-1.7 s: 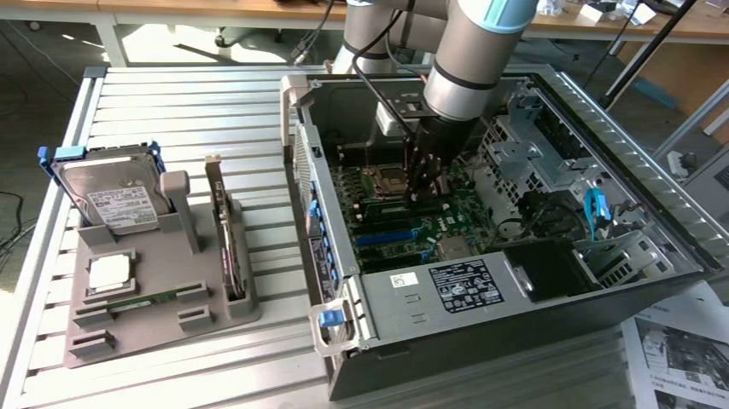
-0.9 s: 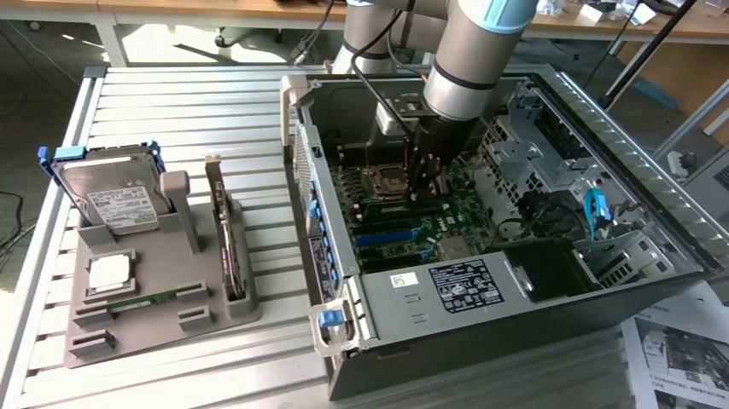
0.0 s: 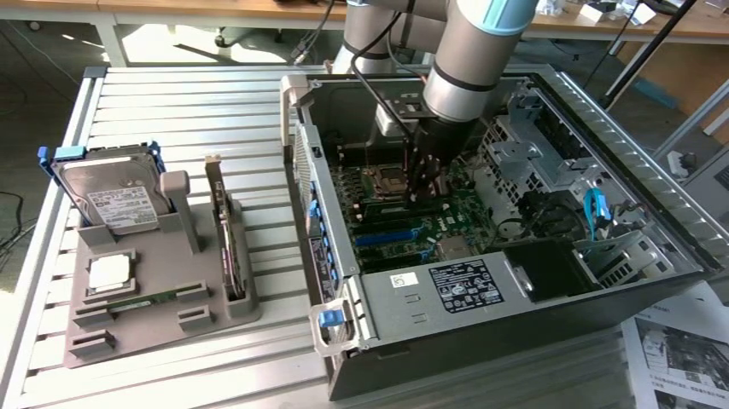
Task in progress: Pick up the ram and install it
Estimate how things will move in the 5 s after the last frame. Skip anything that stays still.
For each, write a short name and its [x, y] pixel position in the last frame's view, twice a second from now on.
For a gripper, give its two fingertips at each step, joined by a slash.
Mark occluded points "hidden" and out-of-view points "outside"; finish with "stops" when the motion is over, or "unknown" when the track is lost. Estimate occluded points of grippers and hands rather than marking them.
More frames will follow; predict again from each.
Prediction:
gripper: [410, 201]/[411, 202] [410, 202]/[410, 203] [410, 202]/[410, 203] [408, 198]/[412, 206] [408, 198]/[412, 206] [409, 196]/[413, 204] [411, 192]/[415, 200] [414, 185]/[418, 193] [416, 185]/[416, 186] [417, 185]/[417, 186] [423, 185]/[423, 185]

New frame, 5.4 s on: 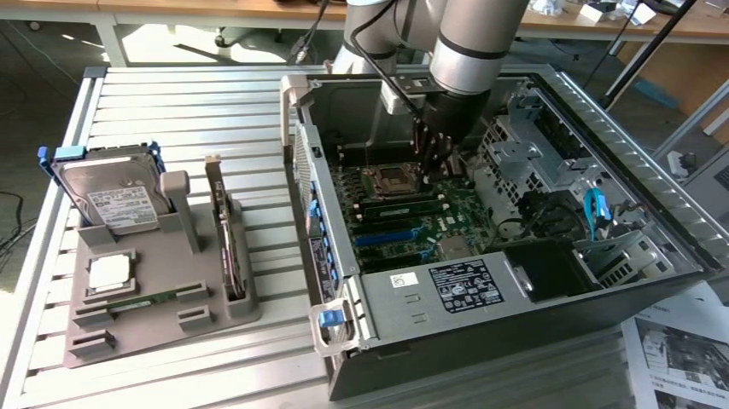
gripper: [424, 185]/[424, 185] [424, 185]/[424, 185] [428, 184]/[428, 185] [439, 183]/[439, 183] [443, 183]/[444, 183] [444, 183]/[445, 183] [444, 183]/[445, 183] [444, 183]/[445, 183] [443, 185]/[443, 186] [439, 194]/[439, 194] [438, 194]/[439, 195]

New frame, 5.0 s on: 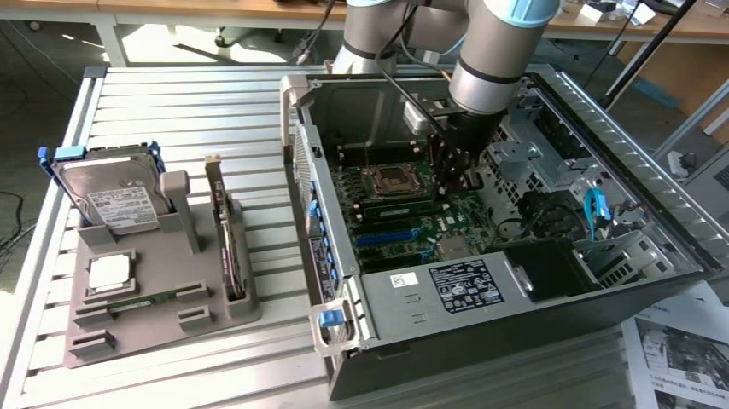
gripper: [438, 194]/[439, 195] [438, 196]/[438, 196] [437, 197]/[438, 197] [437, 198]/[437, 198] [438, 193]/[438, 193] [423, 195]/[423, 195] [407, 197]/[407, 197] [401, 200]/[401, 200] stops

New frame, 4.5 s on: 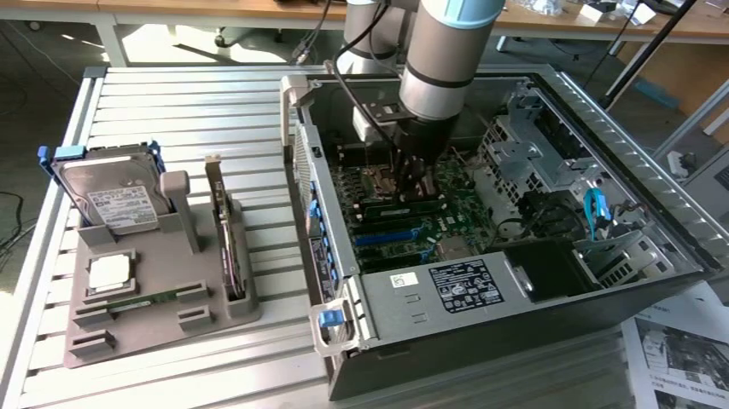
gripper: [400, 202]/[400, 202] [399, 202]/[400, 203] [399, 203]/[399, 204] [399, 204]/[399, 205] [399, 205]/[399, 205] [398, 206]/[398, 206] [401, 199]/[401, 199] [405, 189]/[405, 189] [408, 180]/[408, 180] stops

